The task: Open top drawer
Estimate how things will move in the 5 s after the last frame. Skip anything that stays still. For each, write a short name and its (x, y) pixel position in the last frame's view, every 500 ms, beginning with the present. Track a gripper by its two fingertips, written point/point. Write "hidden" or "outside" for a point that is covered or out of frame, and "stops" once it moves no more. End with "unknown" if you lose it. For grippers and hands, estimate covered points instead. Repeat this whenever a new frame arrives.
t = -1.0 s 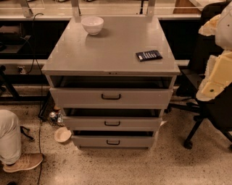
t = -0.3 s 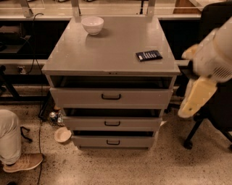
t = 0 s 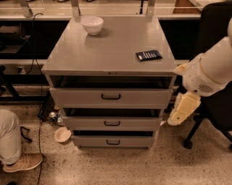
grey drawer with black handle: (111, 93) (111, 93) (111, 93) (111, 93) (111, 93) (111, 93) (111, 93) (111, 94) (111, 96) (111, 96) (111, 98)
robot gripper with yellow fingers: (174, 71)/(170, 122) (161, 83)/(156, 129) (158, 85)/(154, 130) (156, 86)/(152, 127) (153, 85)/(150, 122) (148, 84)/(146, 118) (142, 86)/(140, 112) (142, 89)/(140, 105) (142, 94)/(140, 105) (142, 94)/(140, 105) (142, 98)/(140, 110)

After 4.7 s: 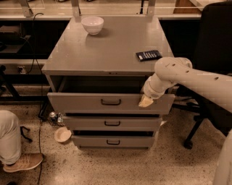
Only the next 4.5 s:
grey drawer with black handle: (111, 96) (111, 99) (110, 102) (110, 104) (110, 106) (110, 108) (109, 110) stops
robot gripper with yellow fingers: (142, 94)/(140, 106) (142, 100)/(140, 112) (143, 106)/(141, 118) (143, 111)/(141, 122) (143, 114)/(141, 126) (144, 118)/(142, 130) (145, 123)/(142, 135) (146, 126)/(143, 138) (146, 123)/(142, 142) (147, 119)/(142, 145)

